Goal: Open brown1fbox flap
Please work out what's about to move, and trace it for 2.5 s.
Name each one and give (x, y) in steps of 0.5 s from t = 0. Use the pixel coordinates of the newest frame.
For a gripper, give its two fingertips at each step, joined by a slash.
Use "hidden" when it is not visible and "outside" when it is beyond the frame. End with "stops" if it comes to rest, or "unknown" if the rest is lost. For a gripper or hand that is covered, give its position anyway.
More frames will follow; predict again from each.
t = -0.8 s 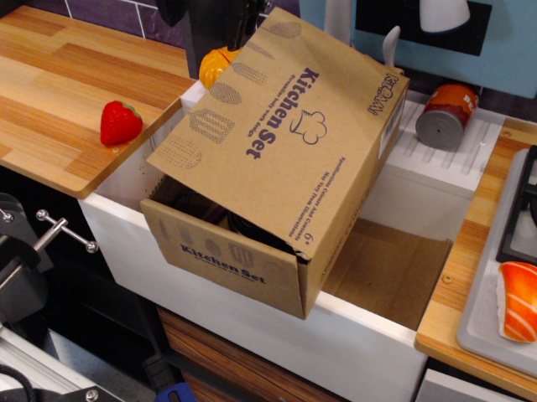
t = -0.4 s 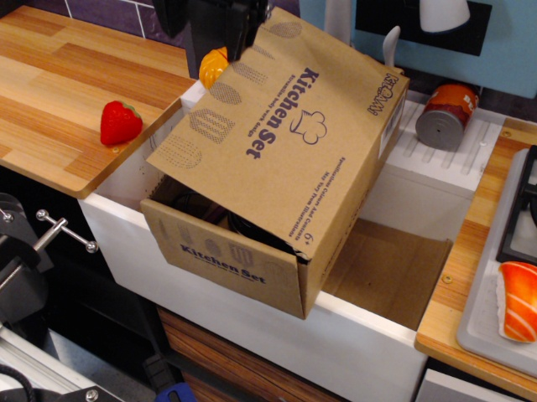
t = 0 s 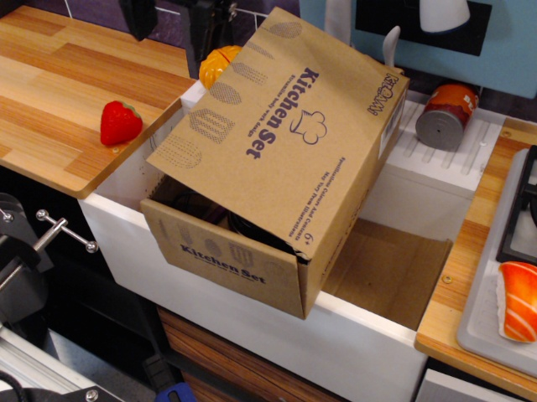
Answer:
brown cardboard box: (274, 163) (279, 164) (284, 165) (293, 169) (300, 178) (294, 186)
black robot gripper: (139, 40)/(200, 64) (159, 60)/(219, 77) (178, 79)/(238, 89) (205, 80)/(269, 88) (256, 58)/(333, 75) (310, 59)/(399, 87)

